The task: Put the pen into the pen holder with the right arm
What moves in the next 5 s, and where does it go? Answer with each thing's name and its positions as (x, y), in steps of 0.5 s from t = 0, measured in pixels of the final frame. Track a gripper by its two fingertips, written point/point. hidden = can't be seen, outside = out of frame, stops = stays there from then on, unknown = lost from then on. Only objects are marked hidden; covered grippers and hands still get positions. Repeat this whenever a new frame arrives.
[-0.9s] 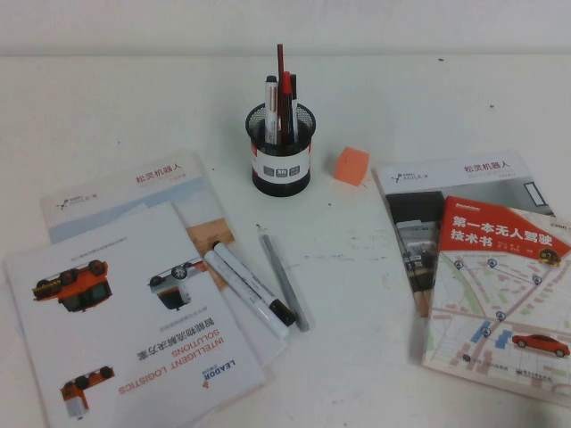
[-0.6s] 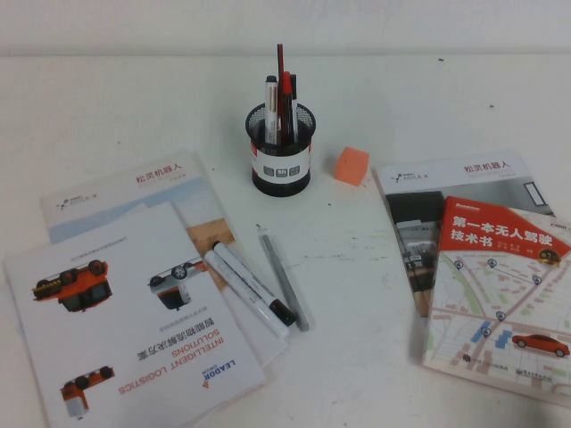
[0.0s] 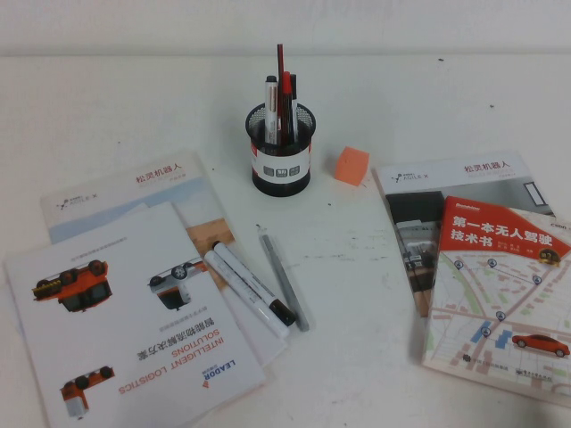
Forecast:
robot's right gripper: outside outside outside outside outside (553, 248)/(553, 248) (450, 253)/(450, 253) (364, 260)/(364, 260) (300, 266)/(300, 266) (280, 278)/(300, 265) (278, 273)/(289, 267)

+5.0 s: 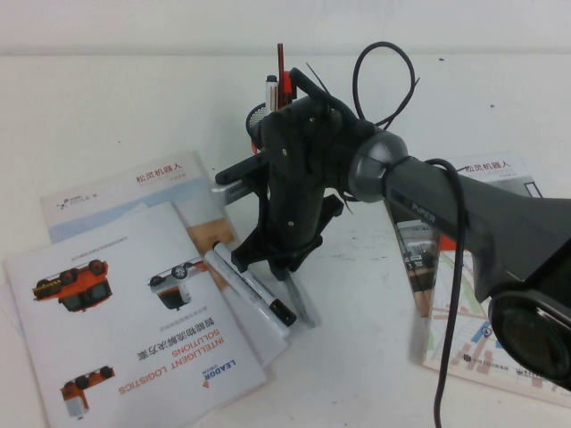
gray pen: (290, 280) (278, 219) (265, 159) (288, 103) (282, 68) (264, 95) (264, 125) stops
robot's right gripper: (278, 273)/(289, 267) (272, 222)/(278, 219) (251, 178)/(258, 175) (302, 74)/(309, 71) (273, 51)/(279, 49) (259, 64)/(267, 62) (251, 46)/(258, 46) (385, 48)/(386, 48) (475, 151)/(475, 151) (495, 259)/(495, 259) (548, 228)/(548, 228)

